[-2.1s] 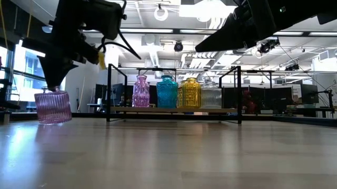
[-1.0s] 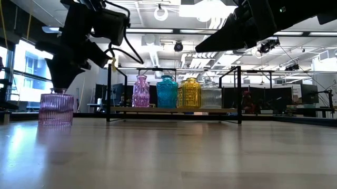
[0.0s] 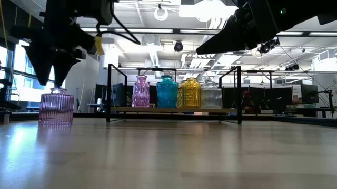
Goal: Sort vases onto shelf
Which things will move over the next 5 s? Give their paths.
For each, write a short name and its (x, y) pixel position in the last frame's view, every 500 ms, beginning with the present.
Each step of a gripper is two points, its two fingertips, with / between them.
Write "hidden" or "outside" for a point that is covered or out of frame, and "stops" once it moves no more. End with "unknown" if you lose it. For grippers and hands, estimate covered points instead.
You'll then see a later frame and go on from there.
purple ribbed glass vase: (56, 108) (59, 107) (60, 107) (59, 108) (59, 108) (69, 95) (91, 65) (122, 64) (136, 77) (139, 80) (141, 84)
robot's left gripper: (60, 85)/(46, 86) (68, 90)/(57, 91) (65, 92)/(55, 94) (65, 89)/(55, 90) (65, 95)/(57, 96) (61, 93)/(55, 94) (90, 57)/(86, 54) (123, 53)/(119, 51) (136, 67)/(133, 66) (140, 68)/(137, 68) (141, 78)/(139, 78)

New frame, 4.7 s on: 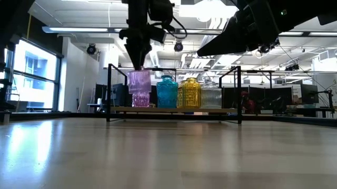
purple ribbed glass vase: (140, 81) (142, 87) (143, 90) (141, 93) (141, 95) stops
robot's left gripper: (140, 70)/(137, 70) (142, 79)/(139, 79) (145, 79)/(143, 79) (142, 80)/(141, 80) (141, 84)/(140, 84) (140, 84)/(139, 84) (140, 84)/(139, 84) (140, 84)/(139, 84) (139, 84)/(138, 84) (140, 81)/(137, 81) (142, 58)/(139, 58)

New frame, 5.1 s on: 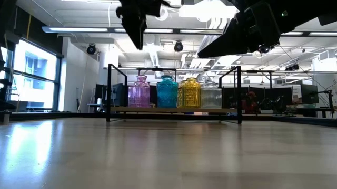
robot's left gripper: (141, 52)/(139, 51) (135, 25)/(133, 22) (134, 17)/(133, 16) (125, 37)/(125, 37) (112, 34)/(112, 34) (102, 36)/(102, 36) (92, 38)/(92, 38) (86, 44)/(86, 44) (85, 40)/(84, 40) (87, 42)/(87, 42) (85, 36)/(85, 36)
robot's right gripper: (199, 55)/(199, 55) (200, 56)/(200, 56) (201, 60)/(201, 60) (203, 63)/(203, 63) (207, 64)/(207, 64) (225, 53)/(225, 53) (247, 46)/(247, 46) (258, 57)/(258, 57) (257, 56)/(257, 56) (254, 61)/(254, 61) (254, 61)/(254, 61)

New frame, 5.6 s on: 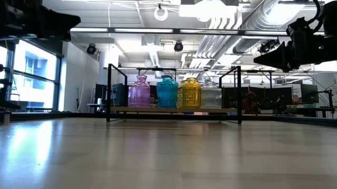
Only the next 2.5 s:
robot's left gripper: (80, 18)/(80, 18) (85, 38)/(84, 37) (87, 45)/(87, 45) stops

